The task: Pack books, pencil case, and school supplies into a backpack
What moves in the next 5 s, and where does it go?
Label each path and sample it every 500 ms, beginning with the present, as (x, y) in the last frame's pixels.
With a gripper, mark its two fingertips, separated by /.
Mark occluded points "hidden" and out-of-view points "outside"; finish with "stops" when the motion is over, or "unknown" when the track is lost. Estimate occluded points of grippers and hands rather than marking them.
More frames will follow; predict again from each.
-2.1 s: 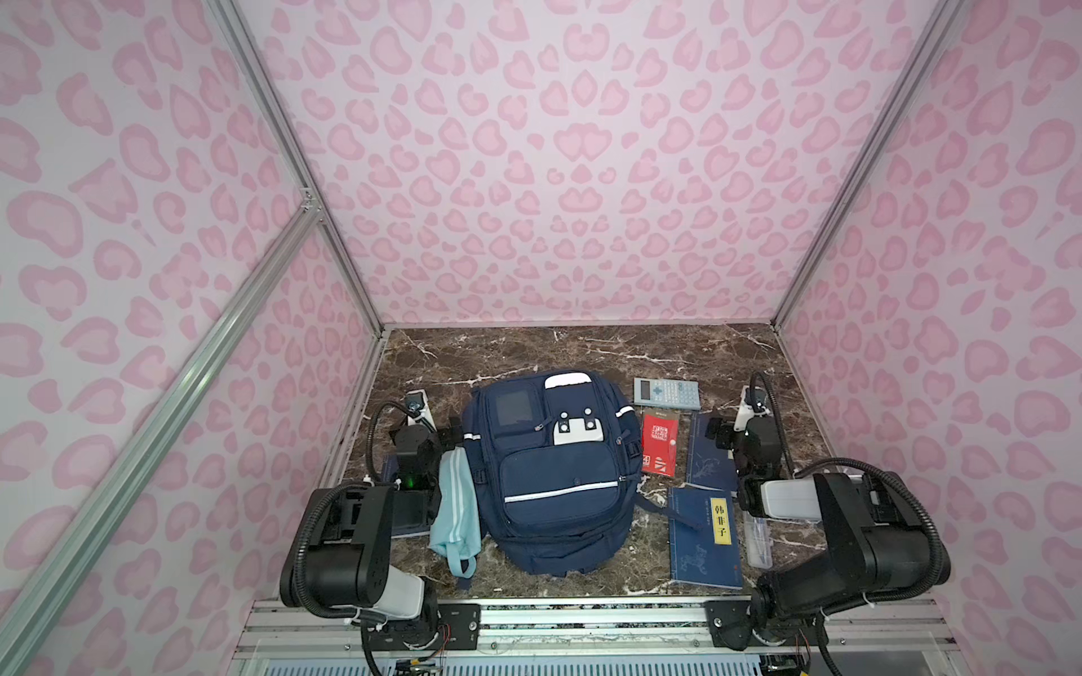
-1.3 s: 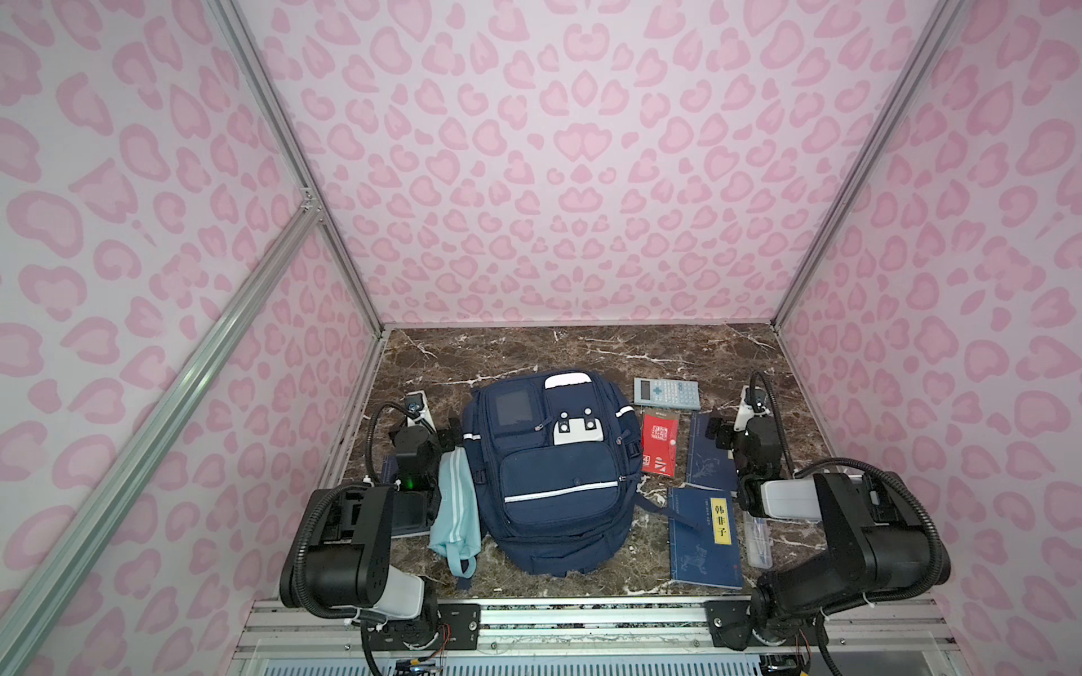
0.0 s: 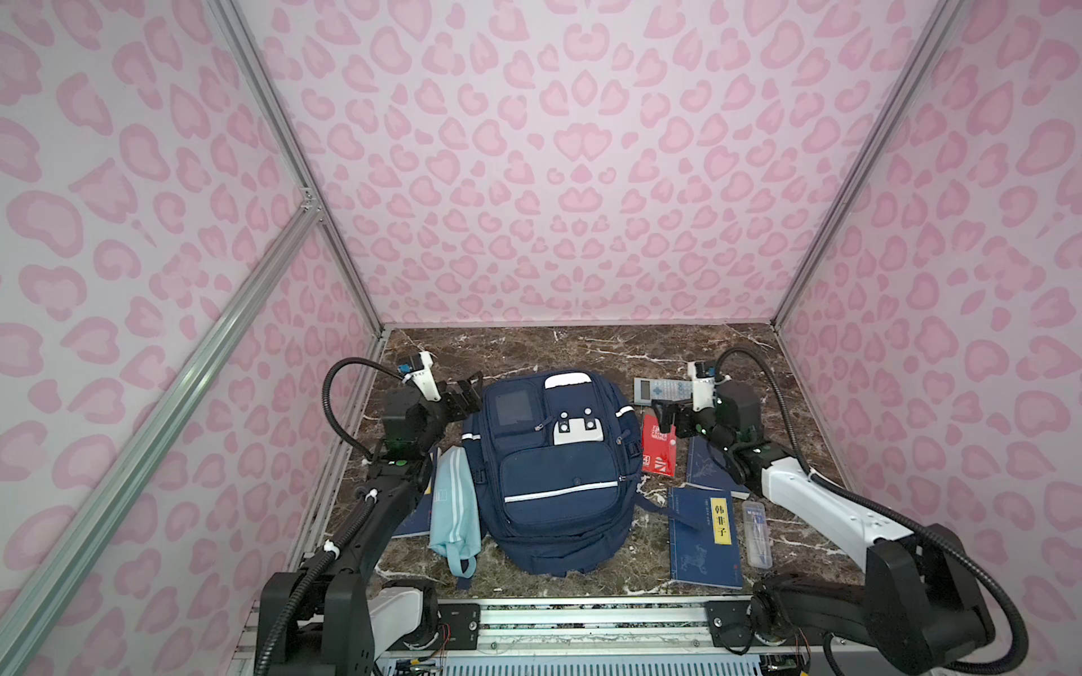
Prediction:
navy backpack: (553, 472) (554, 472) (567, 448) (562, 440) (566, 436) (560, 431) (554, 428) (558, 423) (561, 414) (575, 402) (574, 399)
grey calculator: (666, 394) (666, 394) (680, 394) (693, 394) stops
left gripper: (472, 379)/(484, 387) (514, 446)/(527, 452) (547, 423)/(559, 427) (554, 403)/(566, 404) (532, 474)/(543, 467) (541, 440)/(552, 437) (550, 406)/(560, 405) (530, 463)/(540, 456) (528, 458)/(538, 454) (533, 429)/(542, 429) (541, 469)/(547, 485)
right gripper: (653, 414)/(663, 404) (619, 424)/(623, 412) (633, 431)/(634, 420) (641, 442)/(641, 432) (638, 439)/(638, 429) (627, 441)/(629, 432) (624, 445)/(626, 435) (636, 439)/(638, 429) (631, 440)/(632, 430) (627, 447)/(629, 437) (604, 465)/(608, 454)

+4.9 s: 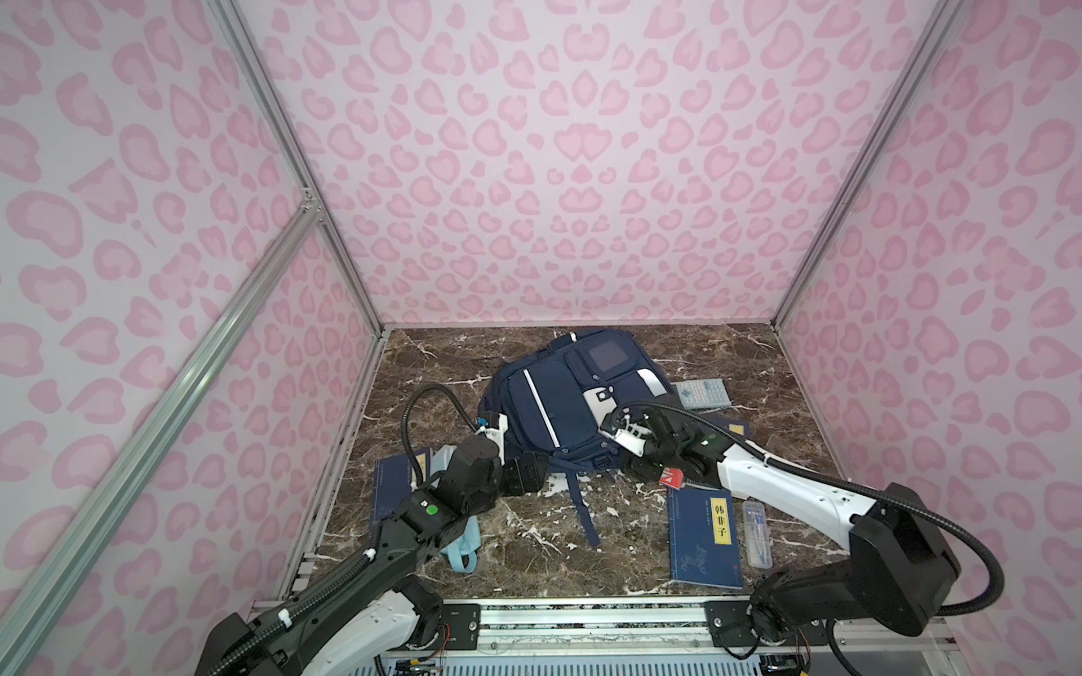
left gripper: (541, 466)/(548, 482) (541, 482)/(544, 497) (558, 477)/(566, 485) (577, 470)/(589, 475) (581, 479)/(593, 484) (591, 459)/(602, 466) (587, 457)/(597, 464) (572, 469)/(582, 476) stops
right gripper: (610, 463)/(615, 453) (576, 472)/(580, 460) (598, 451)/(604, 443) (605, 452)/(610, 445) (602, 453)/(607, 446) stops

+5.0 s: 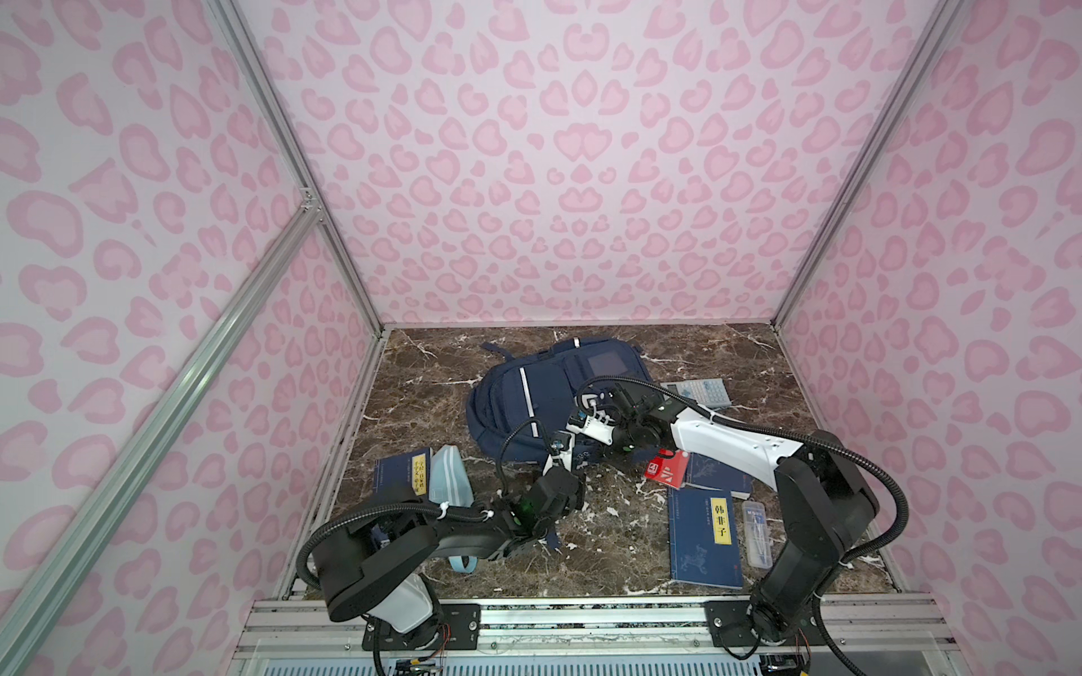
navy backpack: (558, 401) (556, 402) (555, 402) (551, 402) (551, 402) (555, 402) (563, 404) (576, 406) (575, 407) (577, 407) (584, 405)
left gripper: (575, 466)/(585, 472) (571, 468)/(580, 472) (575, 463)/(583, 466) (573, 463)/(580, 466) (558, 468)/(565, 472) (543, 470)/(549, 473) (546, 477)/(553, 480) (533, 466)/(538, 472) (522, 461)/(527, 466) (521, 455)/(526, 460) (518, 454)/(523, 459)
right gripper: (597, 456)/(602, 450) (595, 455)/(600, 448) (593, 453)/(598, 446) (592, 453)/(597, 446) (592, 453)/(597, 446) (607, 460)/(612, 453) (566, 482)/(570, 473) (580, 475)/(583, 466) (566, 487)/(570, 478) (560, 482)/(564, 473) (572, 476)/(575, 467)

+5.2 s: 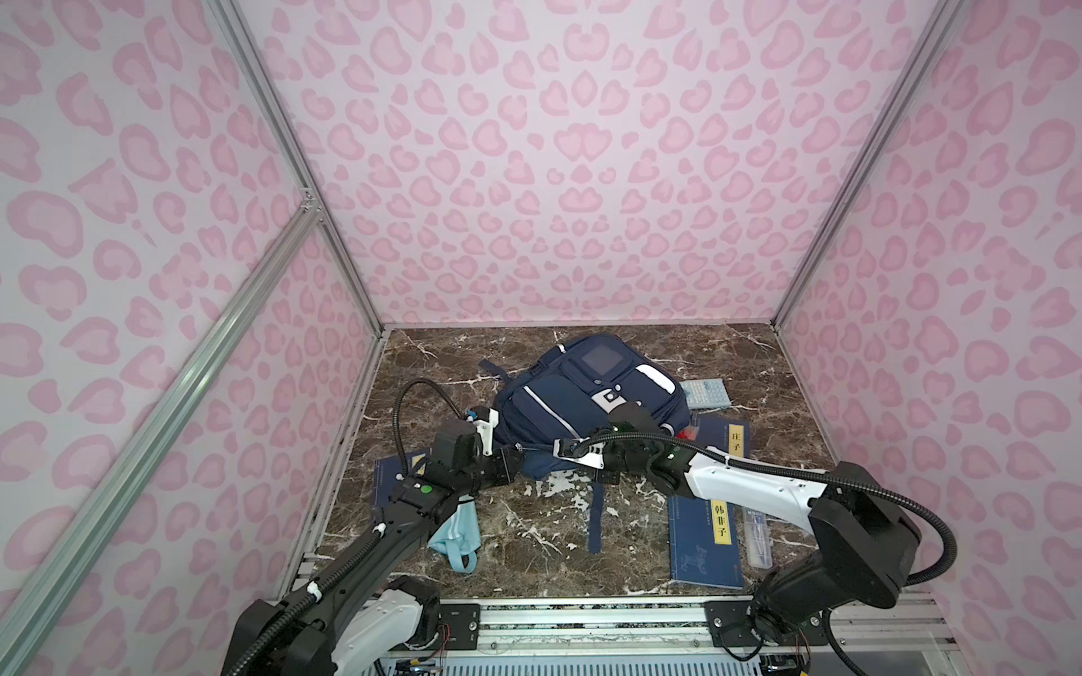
navy backpack: (588, 404) (578, 401) (571, 401) (568, 405) (567, 411) stops
left gripper: (516, 455)/(521, 460) (521, 469)/(526, 474) (518, 468)/(523, 474) (515, 474)/(520, 479) (517, 482)/(522, 487) (533, 484)/(538, 489) (519, 468)/(524, 473) (505, 444)/(508, 449) (511, 466)/(516, 471) (505, 460)/(510, 465) (494, 445)/(500, 450)
right gripper: (582, 473)/(585, 465) (577, 481)/(581, 472) (566, 492)/(569, 482) (577, 488)/(581, 479) (593, 484)/(596, 475) (569, 510)/(571, 500) (570, 506)/(574, 496) (581, 503)/(584, 494) (548, 514)/(552, 502) (538, 503)/(543, 492) (572, 512)/(576, 502)

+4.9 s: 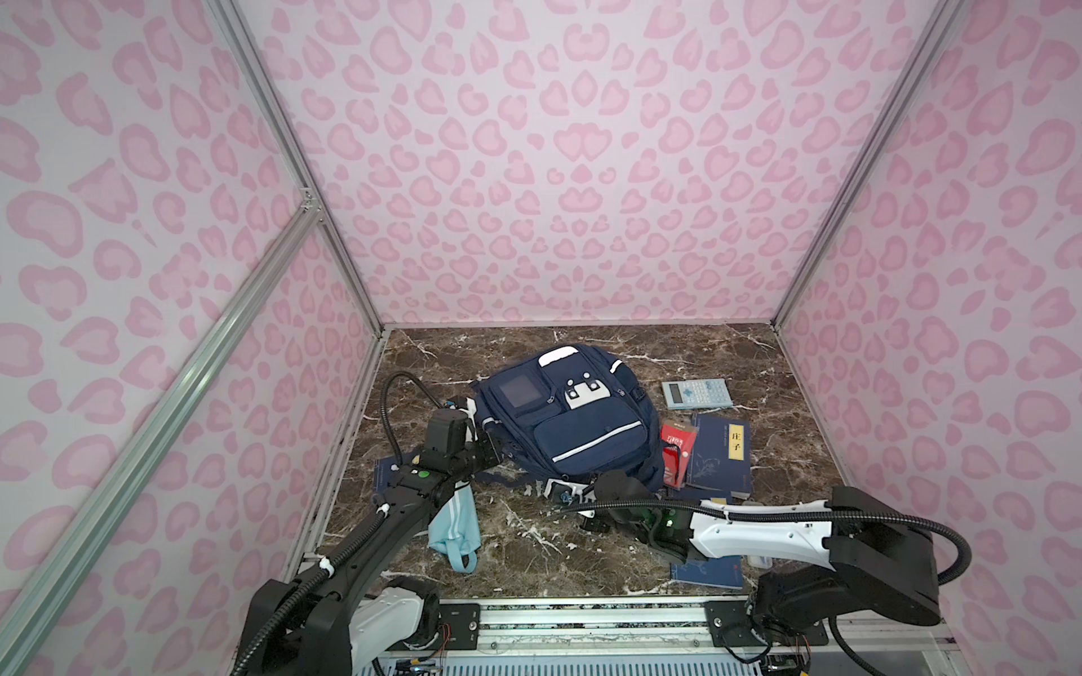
blue book with yellow label: (705, 536) (705, 536) (705, 536) (705, 536) (705, 536) (689, 529) (690, 526) (698, 511) (696, 521) (691, 519) (686, 510)
left gripper: (495, 446)/(500, 451) (496, 442)/(501, 449) (532, 443)/(538, 451) (601, 462)/(613, 451) (599, 456)/(608, 448) (593, 445)/(600, 440) (581, 428)/(586, 423) (572, 416)/(578, 411) (569, 420)/(574, 415) (567, 438)/(572, 433) (567, 437)/(572, 432)
right gripper: (568, 512)/(571, 502) (588, 507)/(592, 497) (619, 486)/(627, 473) (697, 479)/(703, 462) (708, 500)/(712, 484) (702, 502)/(707, 490) (711, 498)/(714, 489) (706, 474)/(710, 464) (694, 486)/(697, 475) (702, 515)/(707, 503) (705, 513)/(710, 503)

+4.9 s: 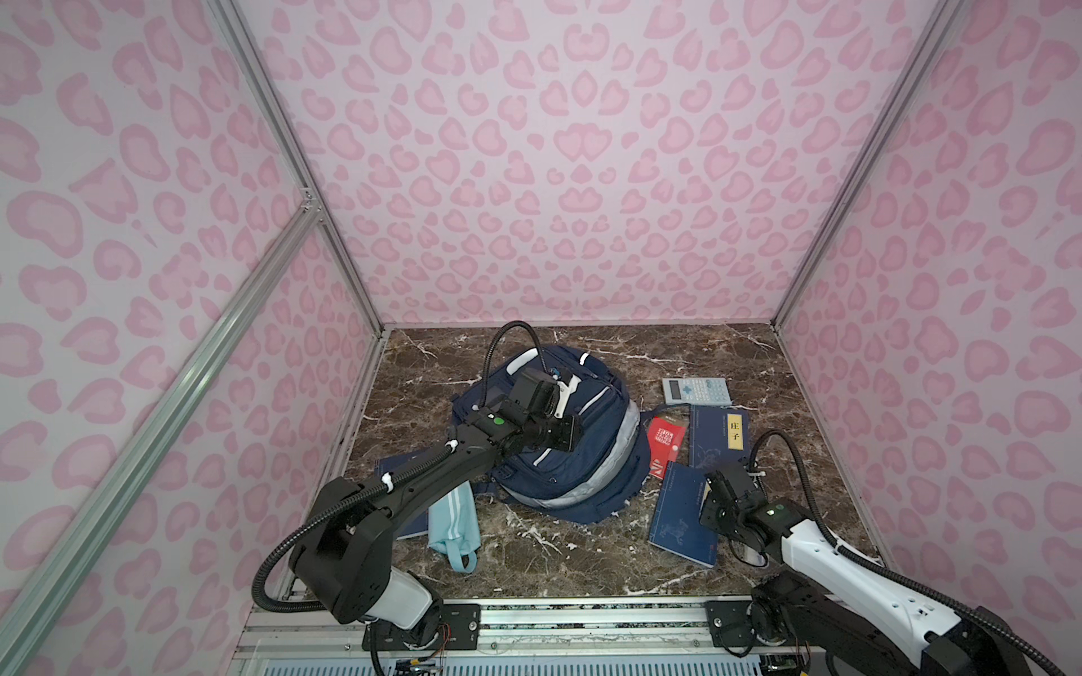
blue book with yellow label: (685, 514) (690, 493) (636, 476) hidden hidden hidden hidden hidden hidden hidden hidden
left gripper: (568, 439)/(573, 434) (564, 430)/(569, 424) (562, 413)/(567, 408) (560, 397)/(565, 392) (555, 400)/(560, 395) (551, 407)/(556, 402) (552, 414)/(557, 409) stops
right gripper: (703, 515)/(708, 505) (713, 503)/(717, 494) (661, 480)/(663, 472) (592, 460)/(595, 452) (580, 461)/(585, 450) (599, 458)/(605, 446) (684, 424)/(691, 411) (723, 422)/(727, 408) (729, 430)/(733, 419) stops

